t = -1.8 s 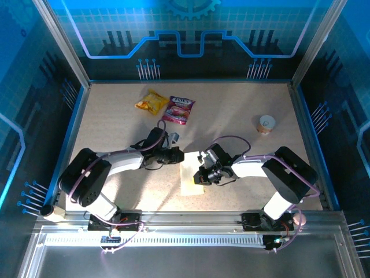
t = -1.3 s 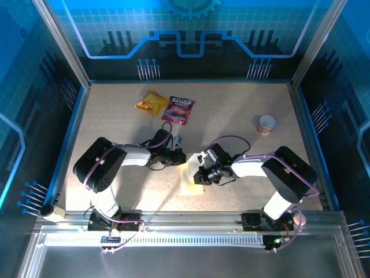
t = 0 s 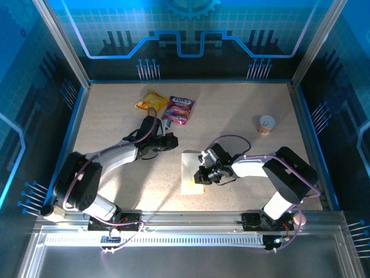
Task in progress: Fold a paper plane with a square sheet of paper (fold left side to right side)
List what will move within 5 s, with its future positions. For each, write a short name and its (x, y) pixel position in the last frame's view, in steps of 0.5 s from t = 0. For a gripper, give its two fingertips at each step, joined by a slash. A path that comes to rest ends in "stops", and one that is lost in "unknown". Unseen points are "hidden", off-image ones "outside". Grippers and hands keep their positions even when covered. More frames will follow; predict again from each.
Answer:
robot's left gripper: (178, 143)/(178, 143) (184, 167)/(184, 167) (185, 169)/(185, 169) stops
robot's right gripper: (196, 182)/(196, 182) (195, 182)/(195, 182) (195, 178)/(197, 179) (204, 179)/(210, 180) (202, 189)/(209, 190) (200, 188)/(206, 190) (198, 187)/(204, 188) (196, 184)/(202, 186) (195, 183)/(201, 185) (199, 187)/(204, 189) (199, 186)/(204, 188)

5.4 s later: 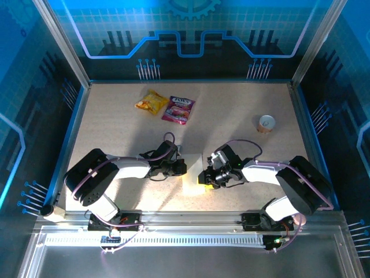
robot's left gripper: (185, 170)/(186, 170) (185, 171)/(185, 171) (185, 171)/(185, 171) (185, 171)/(185, 171) (181, 162)/(187, 162) (190, 181)/(198, 188) (195, 177)/(204, 186) (198, 179)/(201, 182) (198, 180)/(199, 180) (192, 178)/(193, 178) (192, 178)/(193, 178)
robot's right gripper: (198, 183)/(202, 185) (198, 182)/(202, 185) (196, 176)/(201, 178) (198, 174)/(201, 175) (200, 174)/(200, 174) (200, 169)/(200, 169) (200, 168)/(200, 169) (200, 168)/(200, 169) (200, 161)/(203, 164) (212, 160)/(215, 161) (202, 179)/(203, 179)

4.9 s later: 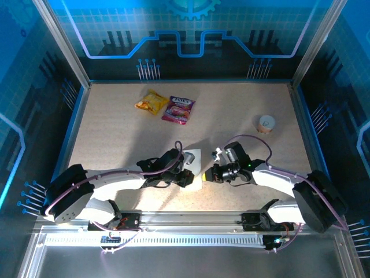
robot's left gripper: (192, 178)/(193, 178) (192, 177)/(192, 177) (190, 176)/(190, 176) (186, 176)/(186, 176) (185, 175)/(185, 175) stops
robot's right gripper: (204, 178)/(204, 178) (200, 185)/(200, 185) (201, 186)/(201, 186) (201, 186)/(201, 186) (201, 186)/(201, 186) (201, 186)/(201, 186) (201, 186)/(201, 186) (201, 186)/(201, 186) (201, 186)/(201, 186) (202, 184)/(202, 184) (192, 176)/(193, 176)

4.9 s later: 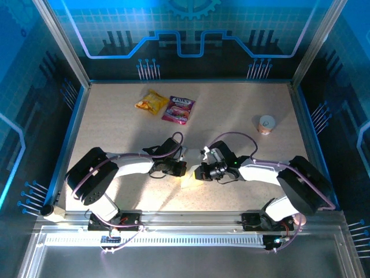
robot's left gripper: (184, 172)/(184, 172) (184, 172)/(184, 172) (184, 172)/(184, 172) (182, 166)/(185, 167) (180, 176)/(181, 176) (187, 182)/(187, 182) (187, 184)/(187, 184) (185, 185)/(186, 185) (184, 185)/(185, 185) (187, 188)/(187, 188) (187, 187)/(187, 187)

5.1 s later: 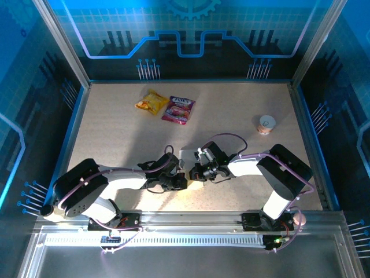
robot's right gripper: (190, 178)/(190, 179) (190, 179)/(190, 179) (190, 179)/(190, 179) (192, 179)/(192, 179) (189, 181)/(190, 181) (188, 180)/(188, 180) (189, 180)/(190, 180) (195, 175)/(195, 175) (203, 169)/(203, 169) (202, 166)/(202, 166) (195, 173)/(196, 173)

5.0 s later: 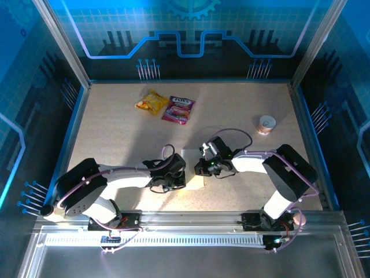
robot's left gripper: (183, 185)/(183, 185) (188, 179)/(188, 178) (191, 175)/(191, 175) (192, 177)/(192, 177) (190, 179)/(191, 179) (186, 183)/(186, 183) (182, 187)/(182, 187) (175, 189)/(178, 188) (173, 173)/(180, 171) (182, 170)/(185, 170) (183, 164)/(184, 164)
robot's right gripper: (195, 173)/(196, 173) (195, 173)/(195, 173) (195, 173)/(195, 173) (195, 173)/(195, 173) (194, 173)/(194, 173) (194, 174)/(194, 174) (194, 174)/(194, 174) (194, 173)/(194, 173) (198, 163)/(209, 163) (201, 167)/(217, 169) (195, 163)/(208, 165)

